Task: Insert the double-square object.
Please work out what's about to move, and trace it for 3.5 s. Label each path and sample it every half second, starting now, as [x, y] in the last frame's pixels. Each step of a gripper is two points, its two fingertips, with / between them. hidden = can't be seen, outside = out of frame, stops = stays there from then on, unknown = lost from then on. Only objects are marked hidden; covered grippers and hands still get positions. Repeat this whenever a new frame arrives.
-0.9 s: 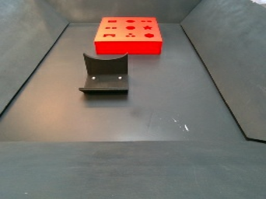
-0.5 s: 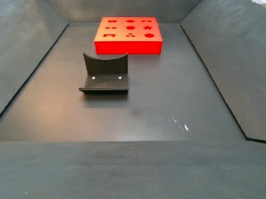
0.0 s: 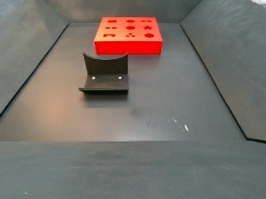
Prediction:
red double-square peg: hidden hidden [114, 2] [110, 7] [109, 12] [110, 14] [111, 20] [110, 25]
robot gripper: outside outside outside [102, 1]/[117, 1] [101, 5]/[116, 5] [102, 8]/[117, 8] [103, 15]/[117, 15] [103, 21]/[116, 21]

